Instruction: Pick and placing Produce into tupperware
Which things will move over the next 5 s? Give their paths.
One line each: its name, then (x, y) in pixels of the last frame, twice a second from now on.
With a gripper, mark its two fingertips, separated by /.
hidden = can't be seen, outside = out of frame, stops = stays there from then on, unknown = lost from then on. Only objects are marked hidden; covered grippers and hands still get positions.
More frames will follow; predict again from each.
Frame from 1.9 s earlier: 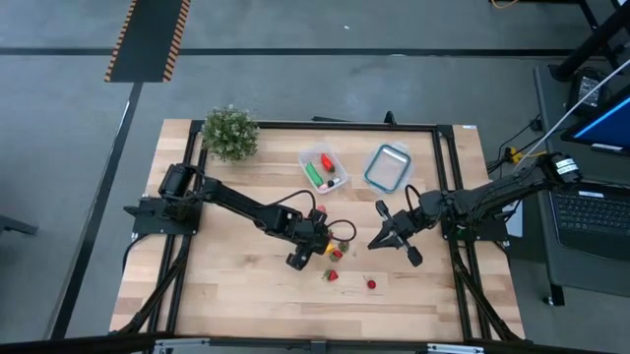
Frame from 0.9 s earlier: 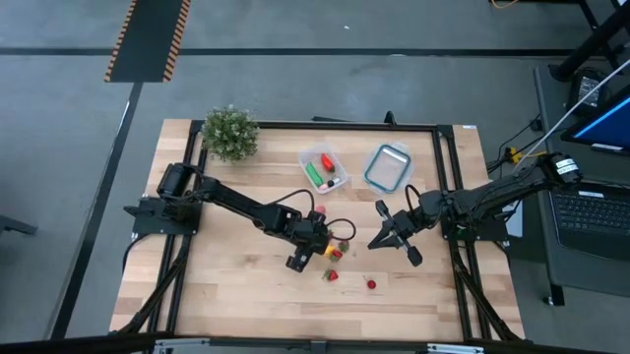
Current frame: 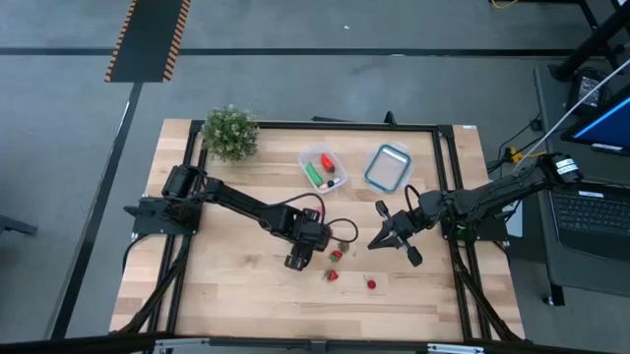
yellow toy banana: hidden hidden hidden hidden hidden (302, 228) (293, 229) (288, 229) (289, 223) (294, 210) (304, 196)
robot's left gripper: (313, 239)/(310, 250) (313, 236)/(310, 248) (312, 234)/(309, 245) (311, 235)/(309, 243) (307, 229)/(305, 236) (301, 226)/(299, 234) (288, 226)/(287, 234) (289, 228)/(288, 236) (291, 225)/(289, 234) (293, 208)/(293, 216) (304, 194)/(304, 202)

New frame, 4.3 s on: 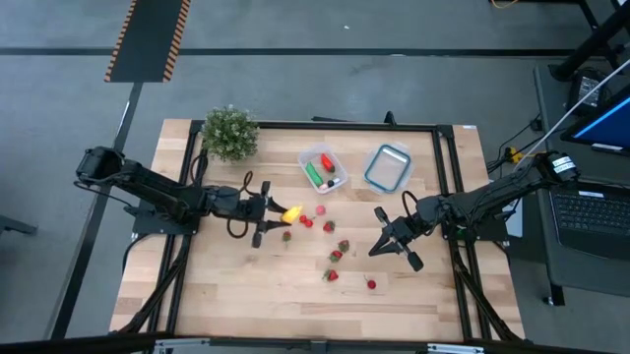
yellow toy banana: (290, 215) (300, 202) (309, 188) (319, 174) (321, 170) (323, 165) (320, 167) (317, 168) hidden hidden (317, 165)
robot's left gripper: (293, 214)/(292, 222) (296, 199)/(296, 207) (316, 188)/(315, 196) (320, 174)/(319, 181) (317, 173)/(316, 180) (322, 165)/(321, 172) (320, 168)/(317, 174) (313, 166)/(309, 172) stops

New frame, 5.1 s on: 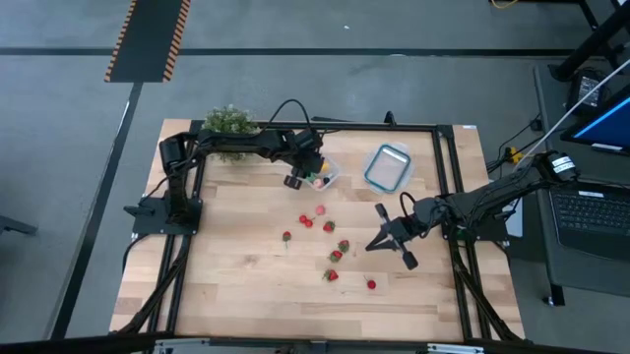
robot's right gripper: (366, 250)/(366, 249) (365, 247)/(364, 246) (350, 208)/(350, 208) (321, 181)/(321, 181) (316, 175)/(316, 175) (314, 170)/(314, 170) (316, 169)/(316, 169) (317, 171)/(317, 171) (315, 176)/(315, 176) (312, 171)/(312, 171) (311, 169)/(311, 169)

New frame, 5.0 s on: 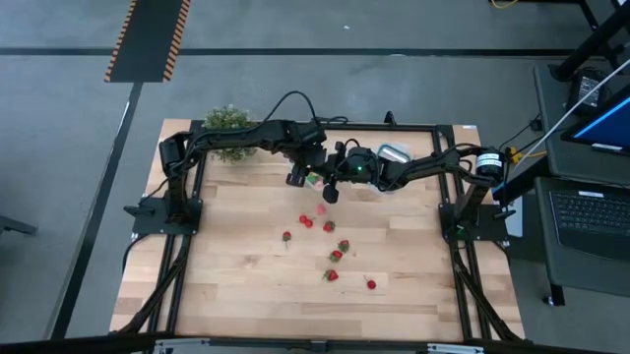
robot's left gripper: (314, 163)/(311, 173) (305, 170)/(304, 178) (315, 182)/(311, 189) (302, 195)/(299, 203) (283, 208)/(279, 217) (276, 222)/(271, 231) (277, 223)/(272, 232) (276, 228)/(274, 234) (289, 231)/(287, 240) (295, 240)/(293, 249) (290, 253)/(288, 262)
robot's right gripper: (311, 169)/(311, 169) (310, 174)/(310, 174) (331, 186)/(331, 186) (350, 205)/(350, 205) (358, 216)/(358, 216) (363, 229)/(363, 228) (363, 232)/(363, 232) (367, 241)/(367, 240) (369, 251)/(369, 250) (370, 266)/(370, 265) (370, 287)/(370, 286)

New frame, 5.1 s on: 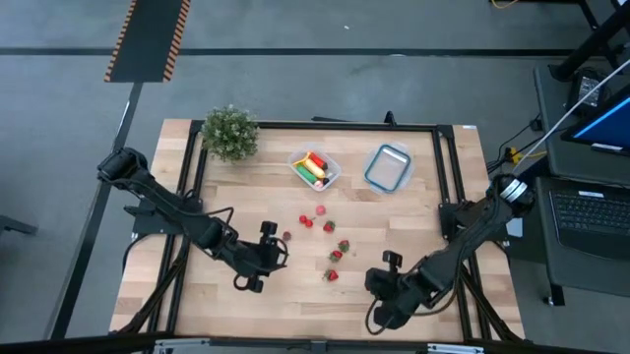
robot's right gripper: (371, 289)/(371, 288) (373, 290)/(374, 290) (374, 287)/(374, 287) (372, 292)/(375, 284) (370, 293)/(376, 280) (368, 292)/(374, 279) (366, 290)/(372, 277) (366, 286)/(369, 281) (368, 286)/(369, 283) (364, 281)/(365, 279) (364, 268)/(365, 266)

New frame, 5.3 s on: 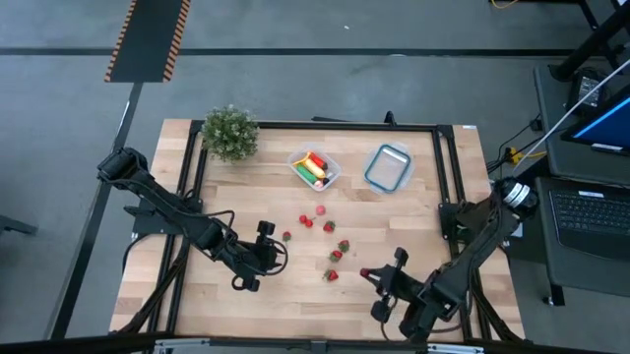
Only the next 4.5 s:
red toy cherry: (364, 272) (363, 272) (363, 262) (354, 234) (334, 210) (327, 180) hidden hidden hidden hidden
robot's left gripper: (284, 254)/(282, 263) (286, 251)/(283, 260) (289, 242)/(287, 251) (289, 229)/(288, 238) (295, 225)/(294, 232) (285, 213)/(285, 217) stops
robot's right gripper: (362, 272)/(363, 270) (361, 273)/(361, 270) (362, 261)/(363, 259) (350, 232)/(351, 230) (330, 211)/(331, 209) (325, 181)/(326, 179) (326, 167)/(327, 165) (322, 170)/(323, 168) (325, 174)/(326, 172) (326, 173)/(327, 172)

